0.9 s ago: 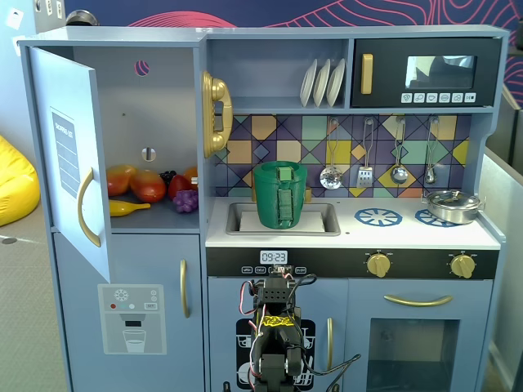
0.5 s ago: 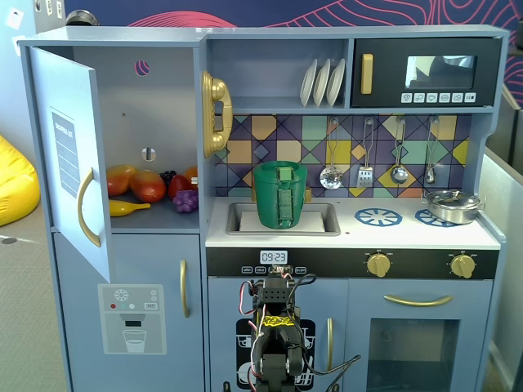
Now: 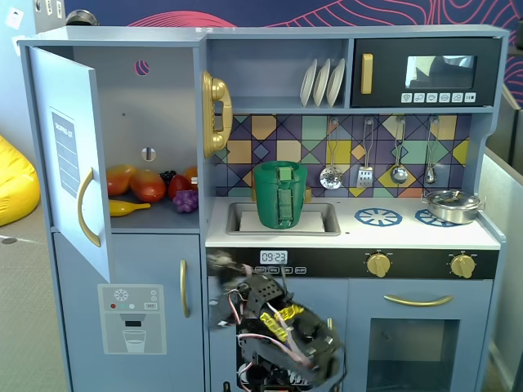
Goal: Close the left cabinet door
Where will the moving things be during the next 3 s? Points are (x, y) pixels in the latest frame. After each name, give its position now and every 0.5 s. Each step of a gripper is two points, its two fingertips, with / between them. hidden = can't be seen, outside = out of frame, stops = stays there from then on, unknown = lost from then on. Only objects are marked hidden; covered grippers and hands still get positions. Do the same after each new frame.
blue cabinet door with shopping list: (71, 158) (71, 158) (71, 158) (74, 158) (84, 154) (96, 148) (109, 141)
black robot gripper: (210, 303)/(212, 318) (114, 304)/(114, 318) (46, 300)/(44, 314) (35, 287)/(32, 300) (72, 279)/(69, 292) (124, 276)/(121, 289) (175, 273)/(173, 286)

